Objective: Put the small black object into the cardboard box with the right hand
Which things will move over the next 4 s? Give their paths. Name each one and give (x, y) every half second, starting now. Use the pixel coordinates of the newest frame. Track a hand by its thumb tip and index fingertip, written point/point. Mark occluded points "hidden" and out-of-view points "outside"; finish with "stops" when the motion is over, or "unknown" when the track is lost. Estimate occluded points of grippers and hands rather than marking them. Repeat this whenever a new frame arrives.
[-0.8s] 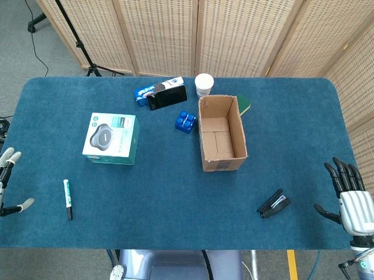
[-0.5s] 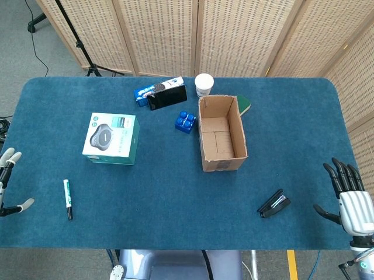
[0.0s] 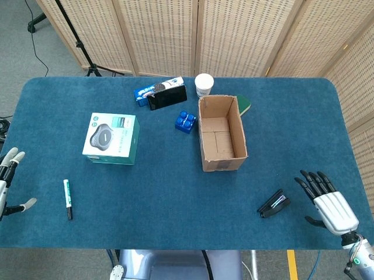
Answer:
black stapler: (274, 204) (274, 204) (275, 206) (275, 207) (284, 181) (271, 132) (253, 118) (237, 122) (229, 146)
right robot hand: (305, 218)/(295, 178) (298, 218)/(278, 186) (287, 217)/(272, 193) (277, 215)/(268, 197) (287, 189)/(281, 170) (275, 137)/(268, 120) (253, 122)/(242, 112) (233, 123)/(218, 120) (227, 135)/(212, 111)

